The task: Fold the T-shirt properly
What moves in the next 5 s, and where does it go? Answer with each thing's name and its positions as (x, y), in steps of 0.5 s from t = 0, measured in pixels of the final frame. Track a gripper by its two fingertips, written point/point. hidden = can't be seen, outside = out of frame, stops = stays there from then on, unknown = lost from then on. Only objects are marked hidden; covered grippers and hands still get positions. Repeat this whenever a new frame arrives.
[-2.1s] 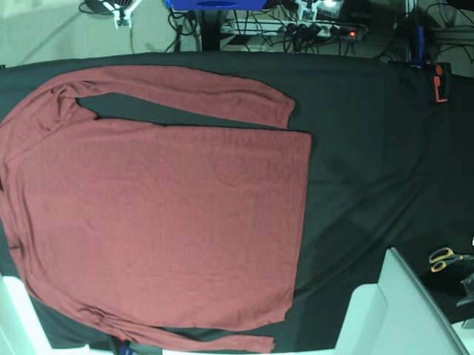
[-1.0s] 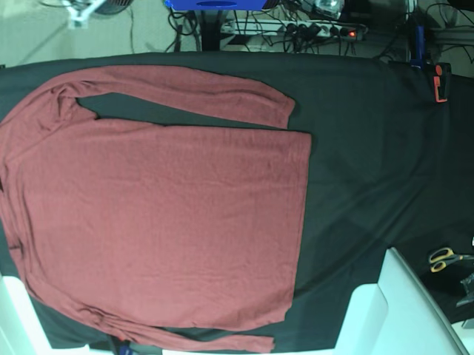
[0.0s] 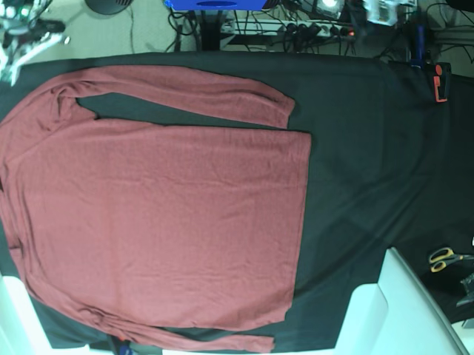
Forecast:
robot's left gripper: (364, 40)/(364, 40) (365, 82)/(346, 83) (332, 95)/(313, 96) (320, 106)/(302, 107) (312, 109)/(294, 111) (307, 104)/(283, 109) (296, 113)/(273, 117) (277, 112)/(276, 112) (276, 110)/(275, 110) (275, 113)/(273, 113) (263, 135)/(261, 135)
robot's right gripper: (25, 57)/(24, 57) (34, 108)/(9, 97) (29, 101)/(9, 90) (24, 102)/(3, 91) (21, 104)/outside (21, 105)/outside (21, 105)/outside (34, 107)/(16, 94) (32, 106)/(26, 101) (26, 107)/(25, 107) (25, 124)/(25, 124)

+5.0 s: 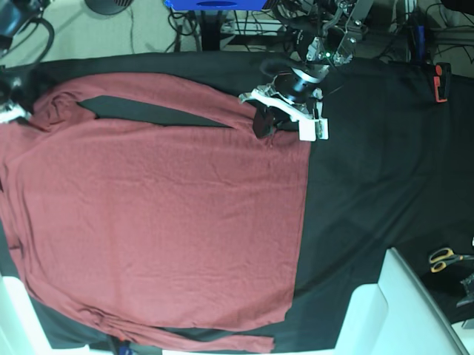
dark red long-sleeved T-shirt: (151, 207) (151, 210) (152, 214) (153, 217) (153, 221) stops
robot's left gripper: (263, 135)/(261, 135) (259, 150)/(258, 150) (268, 184)/(267, 185) (271, 190)/(270, 190) (268, 209)/(266, 210) (264, 220)/(263, 221) (267, 237)/(266, 237) (283, 240)/(254, 248) (317, 176)/(284, 183) (307, 133)/(298, 134) (310, 127)/(294, 130)
robot's right gripper: (25, 124)/(25, 124) (14, 137)/(14, 137) (11, 143)/(10, 142) (21, 167)/(20, 167) (19, 177)/(18, 177) (21, 177)/(20, 177) (26, 182)/(25, 181) (24, 199)/(10, 182) outside outside (3, 162)/(1, 151)

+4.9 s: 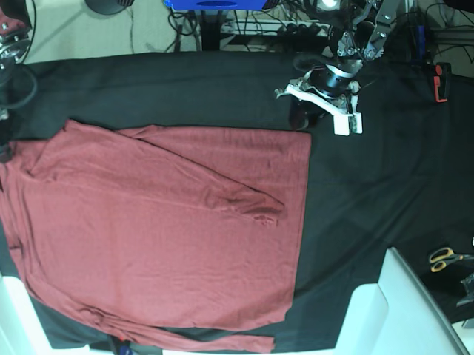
dark red long-sleeved T-shirt: (154, 223) (154, 223) (154, 223) (154, 223) (154, 222) (155, 219) (156, 207) (158, 193) (162, 185) (161, 185) (160, 190)
robot's left gripper: (307, 127)/(297, 129) (319, 126)/(283, 131) (316, 120)/(285, 134) (308, 143)/(279, 160) (289, 141)/(289, 142) (298, 132)/(297, 132) (303, 126)/(302, 126) (320, 99)/(319, 100) (318, 95)/(317, 95) (307, 104)/(306, 104) (312, 120)/(311, 120)
robot's right gripper: (3, 162)/(0, 150) (3, 158)/(3, 157) (6, 157)/(6, 156) (5, 153)/(5, 152) (4, 153)/(4, 152) outside outside outside outside (1, 118)/(1, 117) (3, 144)/(2, 143)

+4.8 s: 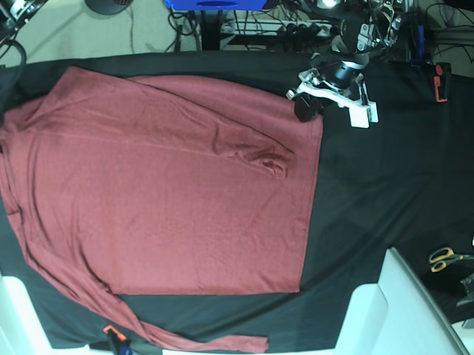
dark red long-sleeved T-shirt: (161, 189) (159, 193) (158, 203) (159, 209) (160, 214) (159, 217) stops
robot's left gripper: (306, 117)/(305, 117) (312, 129)/(311, 129) (310, 153)/(310, 153) (332, 156)/(331, 157) (332, 148)/(331, 149) (321, 175)/(320, 176) (322, 177)/(318, 182) (364, 154)/(346, 179) (353, 117)/(329, 127) (351, 118)/(327, 126) (350, 112)/(327, 123)
robot's right gripper: outside (7, 149)/(6, 149) outside (1, 154)/(1, 154) (6, 158)/(6, 158) (10, 176)/(9, 175) (4, 186)/outside outside (10, 149)/(8, 135) (3, 164)/(2, 145) (3, 155)/(3, 153)

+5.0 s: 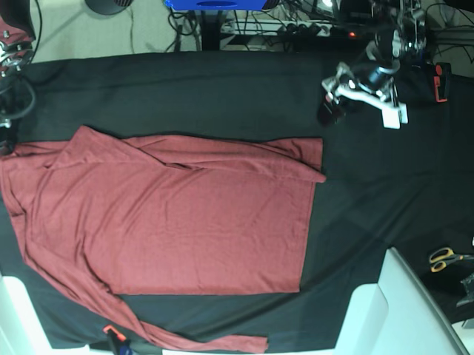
robot's left gripper: (350, 112)/(327, 123) (336, 125)/(315, 138) (337, 125)/(317, 138) (343, 122)/(322, 134) (343, 122)/(321, 135) (343, 122)/(321, 135) (343, 122)/(321, 135) (343, 122)/(321, 135) (342, 125)/(321, 138) (333, 138)/(310, 156) (306, 147)/(300, 151)
robot's right gripper: (3, 155)/(3, 153) (6, 153)/(6, 151) outside (8, 162)/(5, 138) (7, 165)/(6, 146) (3, 163)/(3, 145) outside outside (5, 150)/(5, 149) stops

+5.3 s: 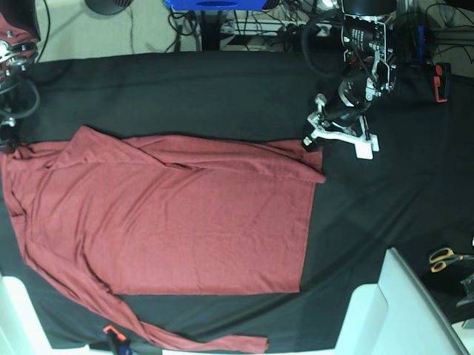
dark red long-sleeved T-shirt: (159, 218) (160, 218) (162, 213) (165, 205) (166, 196) stops
robot's left gripper: (314, 147)/(311, 150) (312, 146)/(311, 147) (324, 135)/(324, 136) (321, 137)/(320, 138) (337, 121)/(336, 121) (336, 117)/(335, 117) (336, 113)/(335, 114) (345, 105)/(330, 113) (391, 94)/(374, 108) (410, 81)/(393, 92) (409, 81)/(392, 93)
robot's right gripper: (8, 149)/(8, 148) (8, 149)/(8, 148) (2, 139)/(2, 137) outside outside outside outside outside (22, 122)/(7, 106) (75, 111)/(58, 98) (90, 115)/(72, 103)

